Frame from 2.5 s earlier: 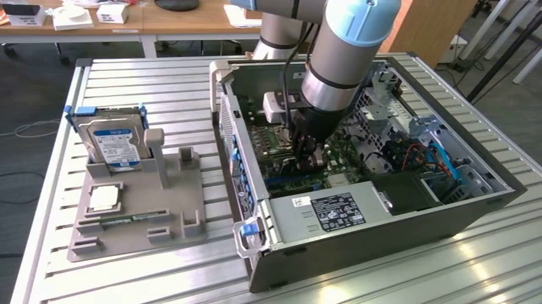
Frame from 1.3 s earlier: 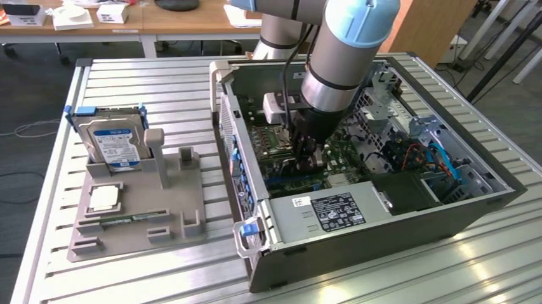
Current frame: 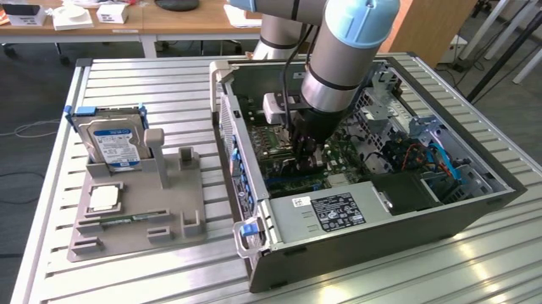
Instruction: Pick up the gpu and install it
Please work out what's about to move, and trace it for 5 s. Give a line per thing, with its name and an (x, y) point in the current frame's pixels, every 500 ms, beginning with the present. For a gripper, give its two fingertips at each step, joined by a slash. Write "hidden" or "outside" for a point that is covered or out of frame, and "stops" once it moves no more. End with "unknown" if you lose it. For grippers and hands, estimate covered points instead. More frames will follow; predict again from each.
gripper: (293, 163)/(296, 170) (293, 163)/(296, 170) (293, 163)/(296, 170) (293, 161)/(296, 171) (293, 157)/(297, 170) (295, 150)/(300, 163) (297, 143)/(302, 156) stops

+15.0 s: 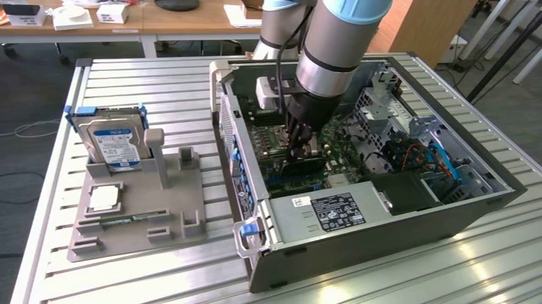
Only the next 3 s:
gripper: (291, 156)/(291, 157) (291, 156)/(291, 156) (292, 153)/(292, 153) (293, 151)/(293, 152) (296, 149)/(296, 149) (300, 147)/(300, 147) (301, 147)/(301, 147)

